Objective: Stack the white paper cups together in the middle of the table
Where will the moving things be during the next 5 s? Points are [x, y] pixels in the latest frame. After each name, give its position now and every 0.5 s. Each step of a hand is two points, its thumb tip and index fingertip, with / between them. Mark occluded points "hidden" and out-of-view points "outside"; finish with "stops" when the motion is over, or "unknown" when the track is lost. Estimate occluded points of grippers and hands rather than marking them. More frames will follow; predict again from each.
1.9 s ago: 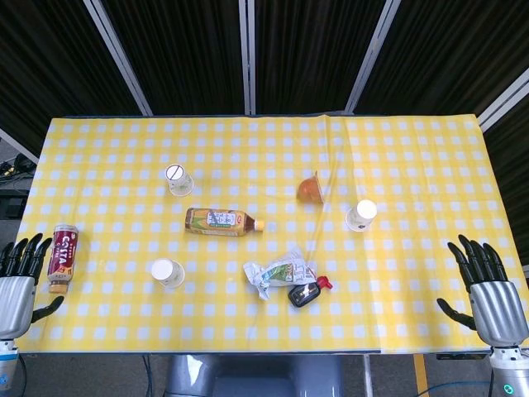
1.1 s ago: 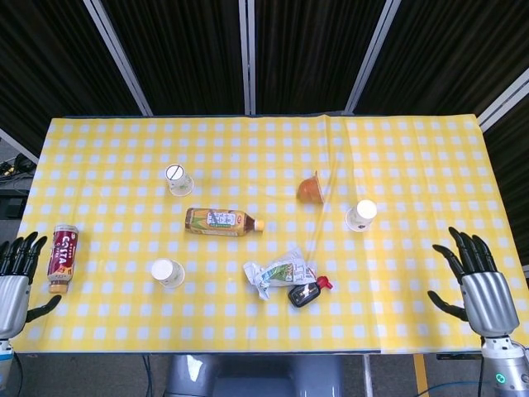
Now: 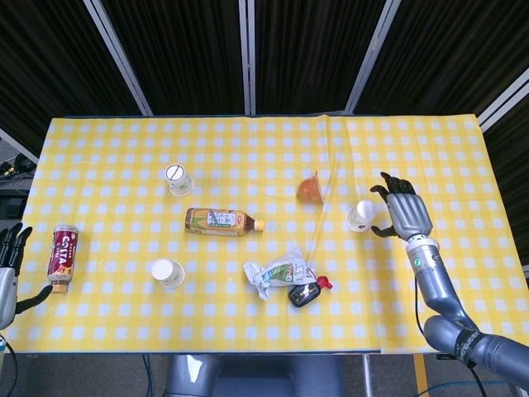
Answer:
white paper cup: [361, 216] [361, 216] [361, 216] [345, 212] [300, 212] [267, 229] [252, 239] [252, 242] [254, 245] stops
left robot hand: [51, 287]/[31, 227] [55, 286]/[35, 227] [56, 285]/[37, 227] [56, 285]/[37, 227] [53, 285]/[33, 225] [52, 283]/[31, 224] [51, 283]/[30, 224] [52, 284]/[31, 225] [53, 285]/[32, 225] [56, 286]/[37, 226] [67, 288]/[52, 228]
right robot hand: [372, 227]/[371, 190] [368, 227]/[367, 192] [368, 223]/[367, 197] [353, 220]/[351, 195] [310, 221]/[304, 196] [277, 237]/[270, 211] [263, 246]/[255, 220] [262, 250]/[254, 222] [267, 254]/[255, 219] [314, 240]/[305, 192] [396, 246]/[401, 194]

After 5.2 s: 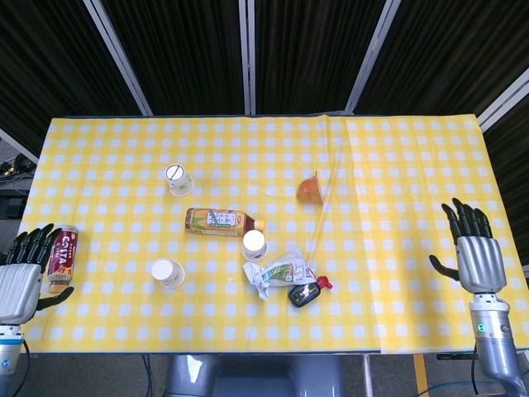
white paper cup: [168, 273] [168, 273] [168, 273] [168, 273] [168, 273] [171, 267] [197, 249] [238, 238] [250, 239] [254, 243] [254, 243]
left robot hand: [73, 289]/[60, 229] [106, 278]/[111, 222] [147, 275]/[171, 237] [151, 285]/[174, 251] [153, 285]/[173, 253] [153, 277]/[174, 249] [174, 261]/[198, 232] [216, 247]/[241, 219] [229, 247]/[255, 216] [221, 237]/[251, 190] [161, 199]/[177, 149]
right robot hand: [431, 256]/[443, 205] [454, 263]/[474, 211] [468, 260]/[495, 207] [471, 259]/[501, 206] [470, 260]/[499, 207] [471, 259]/[501, 207] [476, 258]/[509, 206] [483, 255]/[518, 203] [488, 254]/[524, 203] [487, 254]/[524, 204] [483, 256]/[517, 204]

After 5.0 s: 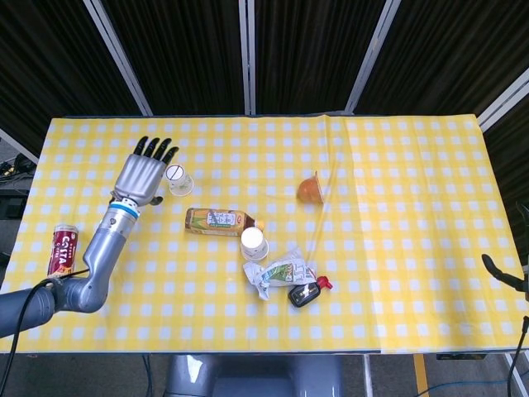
white paper cup with black line: [179, 180] [179, 180] [179, 180] [180, 180] [184, 181] [201, 180] [231, 222] [239, 238] [249, 236] [255, 239] [255, 242]
left robot hand: [161, 199]/[177, 149] [142, 192]/[150, 155] [162, 191]/[169, 156] [166, 190]/[175, 159] [171, 189]/[180, 162] [186, 187]/[196, 161] [210, 229]/[232, 202] [217, 243]/[243, 218] [227, 242]/[255, 212] [227, 243]/[257, 203] [184, 251]/[204, 200]

